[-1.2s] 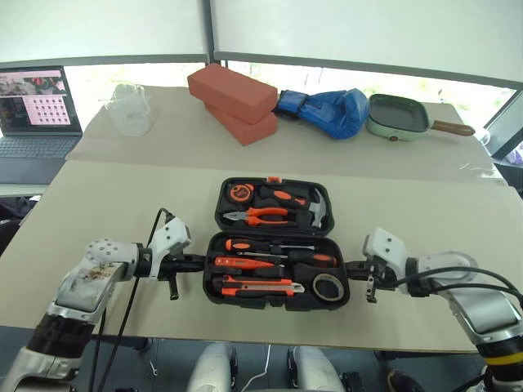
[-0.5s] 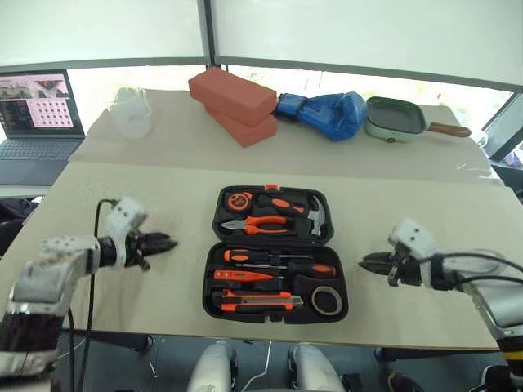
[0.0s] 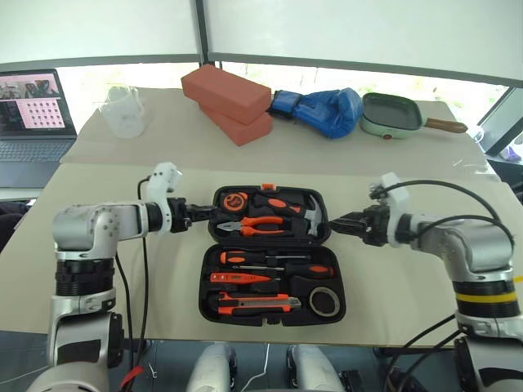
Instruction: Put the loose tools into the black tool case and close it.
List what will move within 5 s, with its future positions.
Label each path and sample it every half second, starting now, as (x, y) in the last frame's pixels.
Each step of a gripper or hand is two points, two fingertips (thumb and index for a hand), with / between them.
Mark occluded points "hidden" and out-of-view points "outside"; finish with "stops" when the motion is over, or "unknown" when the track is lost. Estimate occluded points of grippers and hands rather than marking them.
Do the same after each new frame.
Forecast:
black tool case with orange latch: (273, 255) (273, 255) (274, 249) (275, 241) (274, 247) (271, 262) (269, 277) (273, 275) (274, 268) (275, 263) (275, 263)
left gripper: (221, 210)/(221, 213) (224, 217)/(224, 220) (226, 214)/(226, 218) (224, 206)/(225, 209) (210, 214)/(215, 218) (167, 237)/(183, 250) (124, 260)/(151, 282) (169, 211)/(175, 218) (198, 213)/(200, 217) (237, 213)/(237, 216) (266, 258)/(265, 261)
right gripper: (328, 222)/(328, 225) (323, 223)/(323, 226) (322, 220)/(322, 223) (328, 216)/(327, 220) (337, 234)/(336, 238) (356, 289)/(355, 298) (375, 345)/(375, 359) (347, 326)/(347, 329) (343, 304)/(343, 307) (340, 292)/(340, 296) (305, 299)/(305, 301)
human hand: outside outside outside outside outside outside (1, 171)/(5, 165) (3, 168)/(15, 164) (4, 169)/(16, 165) (2, 173)/(12, 170) (4, 171)/(16, 168)

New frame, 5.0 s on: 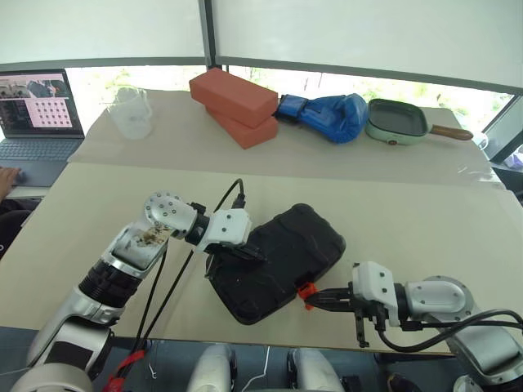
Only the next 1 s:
left gripper: (266, 258)/(265, 261) (266, 255)/(266, 257) (275, 252)/(274, 254)

